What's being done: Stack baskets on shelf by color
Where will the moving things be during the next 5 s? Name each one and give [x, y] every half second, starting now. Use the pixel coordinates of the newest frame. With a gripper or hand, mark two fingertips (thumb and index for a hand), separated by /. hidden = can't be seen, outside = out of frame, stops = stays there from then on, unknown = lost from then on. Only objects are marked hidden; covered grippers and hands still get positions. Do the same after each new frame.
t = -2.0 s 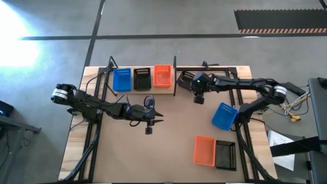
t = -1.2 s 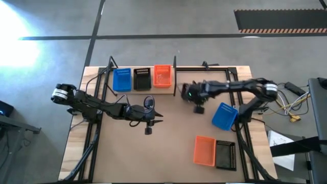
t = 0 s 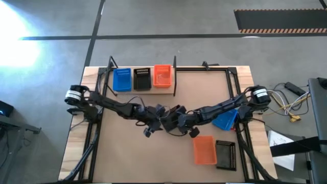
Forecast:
black plastic basket: [172, 119] [171, 118] [167, 114] [154, 96] [145, 84] [142, 79] stops
robot's left gripper: [168, 123]/[164, 129] [164, 122]/[162, 125] [162, 125]/[162, 125] [156, 117]/[156, 117] [147, 93]/[147, 93] [146, 86]/[146, 86] [144, 83]/[145, 86] [145, 85]/[146, 88] [146, 87]/[147, 90] [144, 84]/[145, 87] [141, 79]/[142, 86]
robot's right gripper: [178, 123]/[178, 123] [176, 122]/[176, 122] [170, 124]/[169, 121] [171, 130]/[170, 126] [173, 131]/[173, 129] stops

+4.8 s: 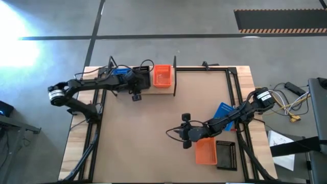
orange plastic basket: [206, 150] [206, 150] [206, 150] [206, 150] [206, 150] [198, 144] [167, 99] [161, 73] [162, 74] stops
human hand: outside outside outside outside outside outside outside [197, 181]/[190, 174] [198, 179]/[192, 171] [199, 176]/[194, 168] [200, 174]/[196, 166]
robot's left gripper: [142, 83]/[143, 87] [141, 83]/[143, 91] [150, 103]/[150, 112] [154, 109]/[154, 117] [156, 110]/[156, 118] [155, 109]/[155, 117] [145, 104]/[147, 112] [147, 106]/[148, 114] stops
robot's right gripper: [173, 130]/[173, 129] [179, 126]/[179, 124] [203, 129]/[203, 128] [206, 135]/[207, 133] [201, 140]/[201, 134] [194, 133]/[194, 133] [168, 83]/[168, 83] [160, 59]/[160, 59] [163, 61]/[163, 61] [163, 62]/[163, 62] [161, 60]/[161, 56]

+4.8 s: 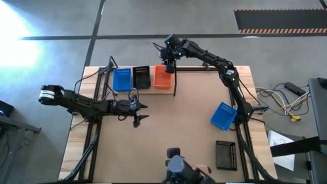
black plastic basket: [226, 155] [226, 155] [226, 155] [226, 155] [227, 153] [227, 150] [216, 143] [180, 129] [170, 124] [169, 121] [167, 118]
robot's left gripper: [149, 108]/[150, 115] [148, 106]/[150, 114] [146, 105]/[149, 113] [146, 104]/[148, 112] [146, 103]/[148, 111] [146, 103]/[148, 111] [147, 106]/[148, 114] [152, 121]/[148, 130] [162, 123]/[158, 131] [162, 125]/[159, 131] [160, 125]/[160, 126]
robot's right gripper: [163, 62]/[163, 59] [155, 75]/[154, 72] [170, 114]/[170, 114] [203, 137]/[203, 137] [215, 147]/[216, 146] [214, 151]/[217, 149] [200, 151]/[200, 151] [175, 140]/[175, 140] [168, 135]/[168, 135] [166, 132]/[166, 132] [163, 131]/[163, 130]

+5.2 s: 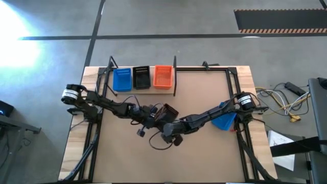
black plastic basket: [165, 117] [154, 100] [143, 82] [141, 75] stops
robot's left gripper: [159, 125]/[159, 126] [156, 119]/[156, 119] [145, 91]/[145, 91] [142, 82]/[142, 82] [143, 83]/[143, 85] [143, 81]/[143, 87] [145, 86]/[146, 91] [144, 83]/[145, 91] [143, 86]/[143, 88] [142, 84]/[142, 87] [145, 82]/[146, 87]
robot's right gripper: [161, 131]/[160, 129] [166, 129]/[165, 125] [178, 128]/[178, 127] [177, 126]/[177, 125] [177, 126]/[177, 125] [181, 123]/[181, 122] stops

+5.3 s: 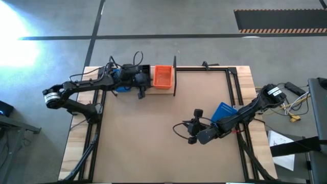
robot's left gripper: [152, 79]/[153, 85] [165, 85]/[166, 88] [162, 83]/[163, 89] [164, 84]/[164, 86] [165, 83]/[166, 85] [166, 83]/[166, 86] [164, 84]/[165, 89] [165, 85]/[165, 85] [163, 86]/[163, 87] [161, 84]/[162, 87] [145, 72]/[147, 75]

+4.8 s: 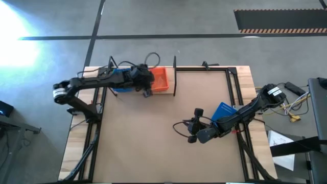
blue plastic basket: [122, 80] [122, 80] [122, 80] [122, 80] [122, 80] [123, 80] [126, 80] [128, 80] stops
robot's left gripper: [153, 78]/[154, 83] [146, 75]/[146, 76] [149, 79]/[149, 79] [150, 79]/[150, 79] [130, 72]/[130, 72] [130, 75]/[130, 75] [135, 76]/[135, 76] [138, 75]/[138, 75] [133, 70]/[133, 70] [140, 86]/[140, 86] [146, 104]/[146, 104]
robot's right gripper: [182, 121]/[182, 121] [182, 121]/[182, 121] [182, 121]/[182, 121] [182, 121]/[182, 121] [182, 121]/[182, 121] [182, 121]/[182, 120] [182, 121]/[182, 120] [182, 121]/[182, 120] [187, 119]/[188, 119] [212, 128]/[212, 127] [215, 128]/[217, 124]

